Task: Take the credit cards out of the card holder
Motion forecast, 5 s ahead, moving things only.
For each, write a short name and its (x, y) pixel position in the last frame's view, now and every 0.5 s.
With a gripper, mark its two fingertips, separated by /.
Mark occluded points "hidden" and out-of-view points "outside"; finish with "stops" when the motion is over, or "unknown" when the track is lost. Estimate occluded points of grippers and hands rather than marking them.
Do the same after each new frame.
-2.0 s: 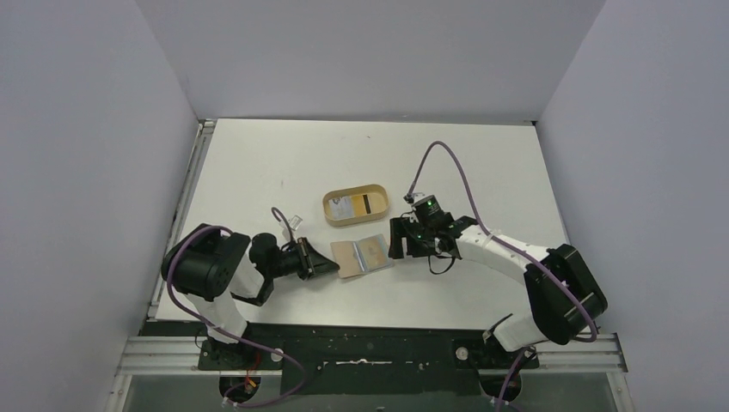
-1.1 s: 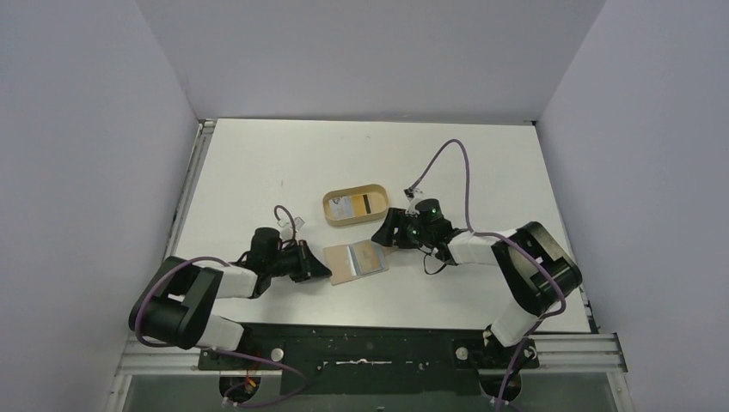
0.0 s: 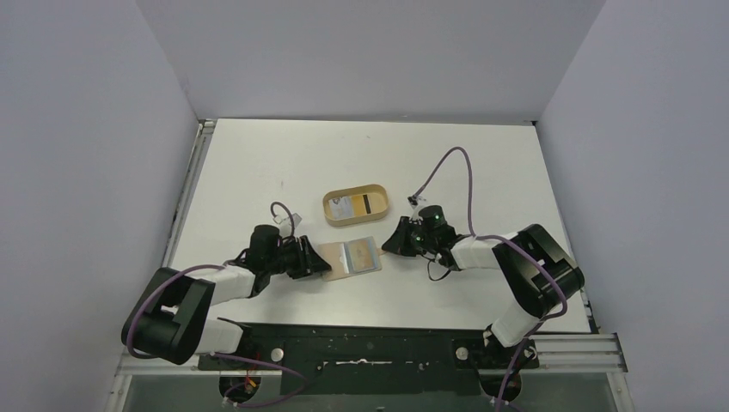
gold credit card with black stripe: (361, 255) (360, 256) (360, 259) (359, 262) (358, 264) (355, 265) (352, 265) (345, 265) (334, 265) (324, 266) (327, 266)
robot's right gripper: (383, 248)/(383, 248) (385, 252)/(385, 252) (384, 253)/(385, 253) (379, 246)/(397, 249) (355, 260)/(374, 261) (343, 264)/(363, 263) (338, 269)/(358, 266) (321, 268)/(339, 266) (320, 271)/(336, 270) (318, 270)/(334, 269) (331, 271)/(352, 270)

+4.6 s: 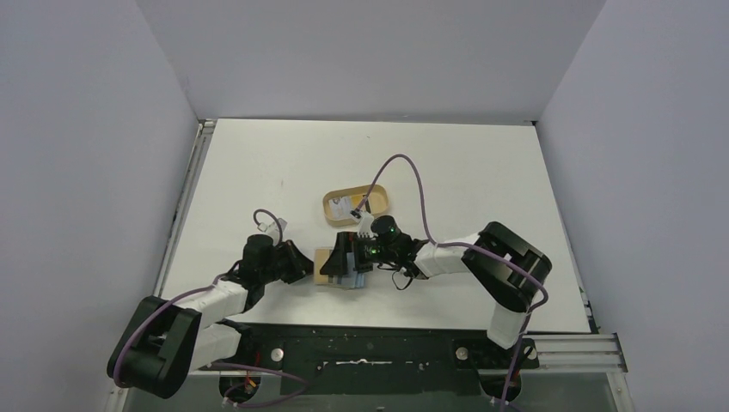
tan card holder with clear sleeves: (341, 269) (343, 267) (342, 269) (339, 275) (337, 276) stops
gold credit card with black stripe: (326, 266) (328, 266) (327, 268) (322, 274) stops
silver credit card: (352, 270) (354, 267) (354, 269) (350, 275) (348, 276) (347, 278) stops
robot's left gripper: (320, 267)/(320, 267) (321, 266)/(321, 266) (318, 271)/(318, 271) (311, 275)/(311, 275) (309, 277)/(309, 277) stops
robot's right gripper: (320, 272)/(338, 270) (341, 268)/(365, 266) (343, 237)/(368, 233) (312, 259)/(333, 257) (314, 267)/(337, 268) (308, 275)/(332, 276) (306, 273)/(330, 280) (303, 273)/(321, 283) (296, 275)/(317, 284) (300, 277)/(318, 285) (307, 274)/(322, 281)

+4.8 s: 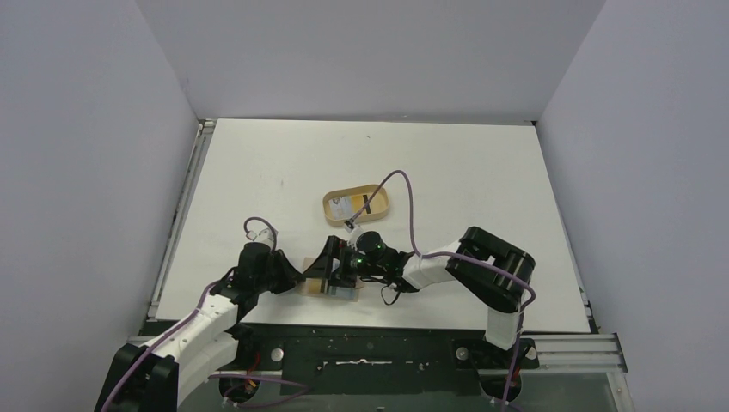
gold credit card with black stripe: (318, 277) (322, 277) (326, 277) (331, 277) (347, 265) (371, 195) (368, 196) (366, 200) stops
robot's right gripper: (304, 275)/(320, 282) (318, 277)/(327, 281) (332, 280)/(333, 280) (337, 278)/(337, 278) (352, 267)/(352, 267) (375, 197)/(375, 197) (372, 200)/(372, 200) (369, 202)/(369, 202) (366, 187)/(376, 189) (323, 224)/(337, 221) (330, 280)/(343, 279)

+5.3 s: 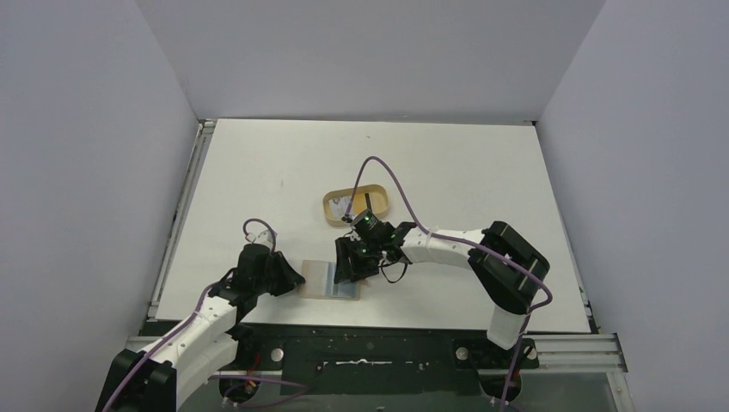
silver credit card: (343, 280) (343, 280) (343, 280) (343, 280) (343, 280) (343, 280) (339, 280) (335, 280) (328, 280) (320, 279) (320, 279)
robot's right gripper: (336, 281)/(349, 280) (339, 281)/(351, 279) (337, 281)/(350, 279) (326, 281)/(339, 280) (340, 275)/(357, 276) (337, 277)/(353, 277) (323, 278)/(338, 277) (326, 283)/(342, 282) (320, 281)/(336, 279) (321, 283)/(338, 282) (339, 267)/(361, 262)

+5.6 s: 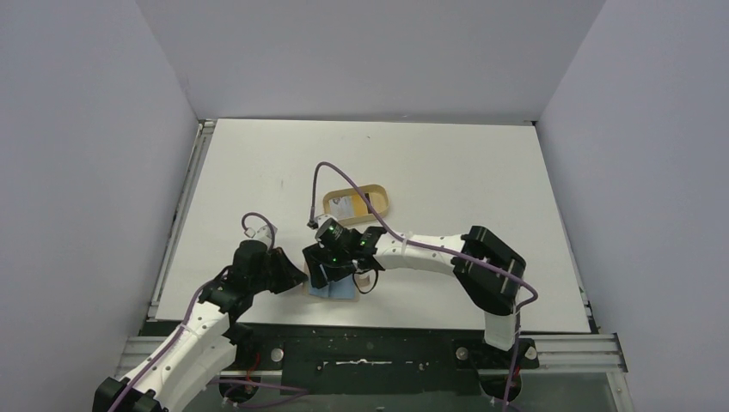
robot's right gripper: (314, 283)/(332, 275) (306, 280)/(324, 272) (303, 296)/(321, 285) (307, 295)/(325, 284) (318, 289)/(337, 280) (331, 285)/(351, 277) (349, 261)/(373, 254) (311, 279)/(330, 275) (318, 289)/(337, 285) (309, 289)/(327, 288) (311, 286)/(328, 288)

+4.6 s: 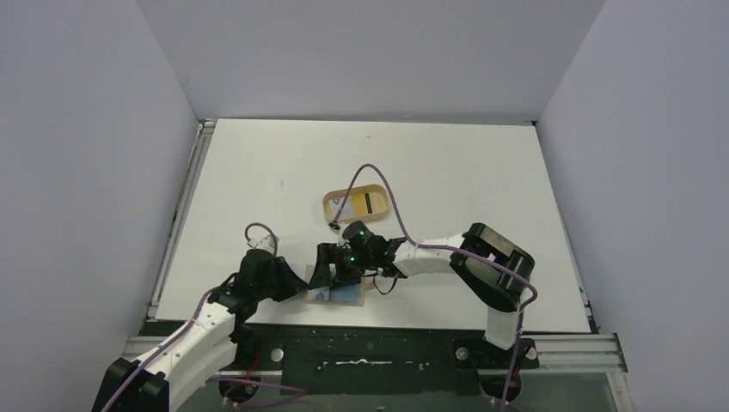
robot's right gripper: (309, 288)/(328, 287) (311, 285)/(327, 288) (310, 281)/(325, 283) (309, 283)/(325, 285) (302, 279)/(315, 281) (293, 279)/(304, 281) (298, 281)/(311, 283) (311, 279)/(323, 281) (338, 280)/(342, 281) (330, 277)/(343, 279) (314, 277)/(327, 280)

